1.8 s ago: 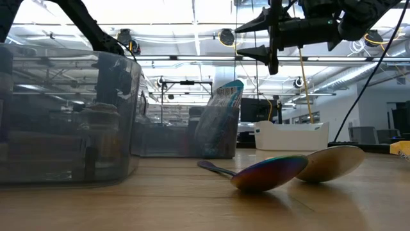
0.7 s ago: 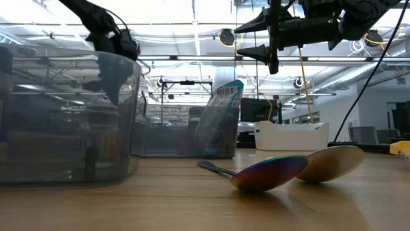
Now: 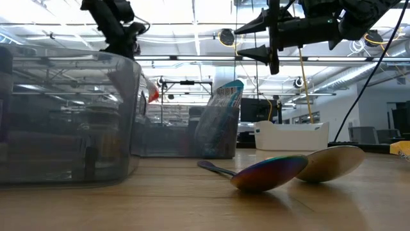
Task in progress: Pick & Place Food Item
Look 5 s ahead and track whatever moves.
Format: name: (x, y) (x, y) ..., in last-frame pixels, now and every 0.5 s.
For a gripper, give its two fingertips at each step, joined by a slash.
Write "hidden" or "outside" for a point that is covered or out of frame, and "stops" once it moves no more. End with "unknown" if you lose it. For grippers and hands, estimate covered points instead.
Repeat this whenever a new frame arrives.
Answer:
orange ramen packet: (138, 87) (164, 51) (176, 33) (183, 25) (183, 22) (183, 21) (183, 21) (205, 17) (226, 14) (248, 11) (235, 8)
robot's left gripper: (135, 68)/(135, 68) (162, 33)/(162, 33) (177, 11)/(177, 11) (181, 4)/(181, 4) (181, 4)/(181, 4) (181, 4)/(181, 4) (181, 6)/(181, 4) (180, 9)/(183, 1) (192, 3)/outside outside outside
robot's right gripper: (236, 33)/(238, 51) (227, 39)/(230, 57) (208, 18)/(208, 36) (199, 29)/(200, 46) (199, 27)/(200, 40) (200, 29)/(200, 29) (200, 27)/(200, 28) (209, 17)/(209, 17) outside outside outside

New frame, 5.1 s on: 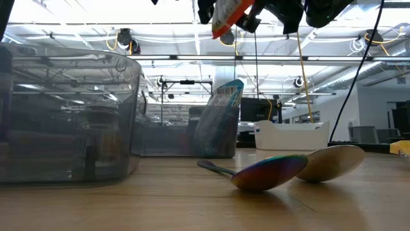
orange ramen packet: (232, 8) (233, 6) (232, 14) (232, 21) (230, 30) (226, 47) (224, 54) (222, 56) (220, 58) (224, 60) (234, 53)
robot's left gripper: outside outside outside outside outside (222, 19)/(222, 19) (218, 29)/(218, 29) (218, 30)/(218, 30) (218, 30)/(218, 30) (218, 30)/(218, 29) (219, 30)/(221, 18)
robot's right gripper: outside outside outside outside outside (241, 0)/(237, 12) (237, 25)/(236, 35) (234, 35)/(235, 44) (236, 43)/(236, 47) (236, 45)/(236, 45) (241, 29)/(241, 29)

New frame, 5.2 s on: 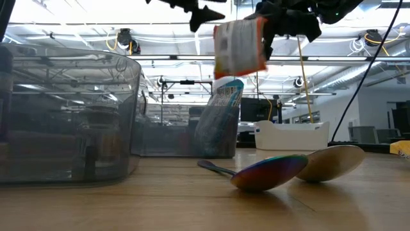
orange ramen packet: (240, 47) (242, 42) (240, 39) (238, 36) (237, 34) (232, 37) (201, 40) (171, 16) (149, 12) (158, 26) (215, 40)
robot's left gripper: (223, 19)/(224, 3) (233, 17)/outside (233, 17)/(233, 1) (232, 20)/(233, 6) (237, 9)/(237, 6) (234, 8)/(234, 7) (212, 17)/(212, 16) outside outside outside (203, 19)/(203, 19)
robot's right gripper: (245, 19)/(245, 19) (245, 11)/(245, 11) (242, 5)/(242, 5) (242, 2)/(242, 2) (242, 3)/(242, 3) (242, 3)/(241, 3) (242, 2)/(238, 17) (236, 21)/(235, 35) (234, 27)/(235, 40) (237, 29)/(239, 40) (280, 16)/(279, 26)

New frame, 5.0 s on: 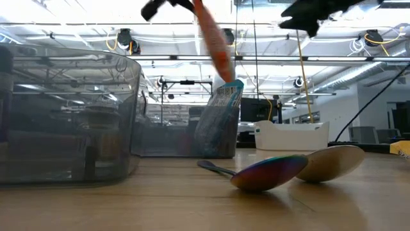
orange ramen packet: (215, 40) (204, 45) (160, 44) (164, 48) (169, 62) (176, 83) (183, 104) (188, 107) (192, 109) (195, 112) (194, 114)
robot's left gripper: (203, 19)/(203, 19) (207, 18)/(207, 18) (182, 18)/(182, 18) (176, 21)/(176, 21) (177, 30)/(177, 30) (179, 59)/(179, 59) (181, 69)/(181, 69) (197, 81)/(197, 81) (205, 84)/(206, 84) (208, 82)/(212, 78) (205, 82)/(218, 70)
robot's right gripper: (280, 16)/(279, 26) (299, 35)/(298, 45) (300, 32)/(299, 41) (300, 31)/(298, 41) (300, 31)/(298, 41) (300, 31)/(298, 40) (300, 32)/(298, 40) (299, 32)/(298, 40) (298, 34)/(297, 42) stops

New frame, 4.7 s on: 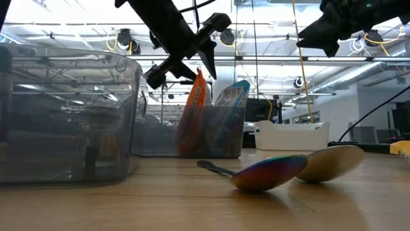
robot's left gripper: (206, 84)/(214, 77) (201, 60)/(214, 47) (172, 10)/outside outside outside outside outside outside outside stops
robot's right gripper: (298, 36)/(296, 44) (298, 36)/(296, 44) (296, 38)/(296, 46) (268, 28)/(268, 38) (254, 36)/(253, 48) outside outside outside outside/(294, 10) (389, 143)/(312, 113) (341, 151)/(293, 122)

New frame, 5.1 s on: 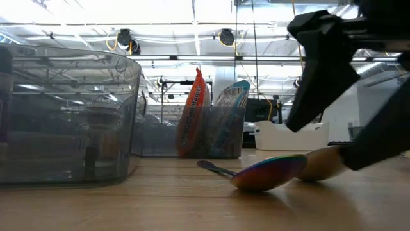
copper spoon: (316, 162) (297, 160) (291, 157) (301, 109) (295, 92) (288, 75) (285, 77) (286, 106) (286, 117) (286, 124) (289, 128)
robot's right gripper: (332, 151)/(288, 123) (305, 154)/(280, 135) (301, 162)/(299, 161) (289, 91)/(289, 91) outside (266, 8)/(266, 8) (263, 69)/(263, 69) (259, 94)/(259, 94) (260, 106)/(260, 106) (262, 114)/(262, 114) (267, 125)/(267, 125)

